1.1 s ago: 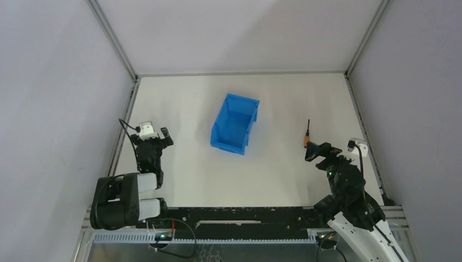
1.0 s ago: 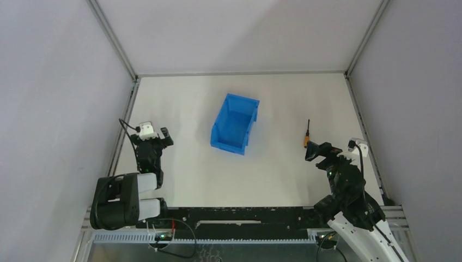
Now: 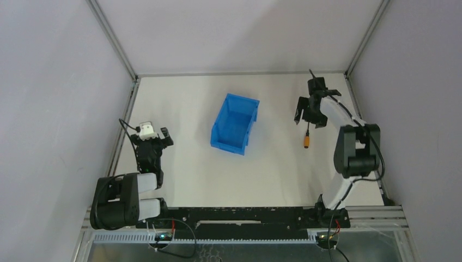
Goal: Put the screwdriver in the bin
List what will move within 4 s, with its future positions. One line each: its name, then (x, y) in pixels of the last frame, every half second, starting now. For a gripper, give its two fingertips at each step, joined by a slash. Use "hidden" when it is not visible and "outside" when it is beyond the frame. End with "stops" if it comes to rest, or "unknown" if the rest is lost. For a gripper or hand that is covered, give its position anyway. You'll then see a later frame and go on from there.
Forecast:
orange-handled screwdriver: (308, 135) (304, 129) (306, 100) (251, 97) (230, 114) (235, 129) (238, 129) stops
right gripper: (297, 123)/(316, 127) (301, 131)/(307, 133) (302, 103)/(309, 104) (247, 102)/(254, 102) (227, 118)/(235, 118) (230, 128)/(240, 128) (225, 113)/(244, 114) (250, 122)/(269, 125) (284, 148)/(297, 152)

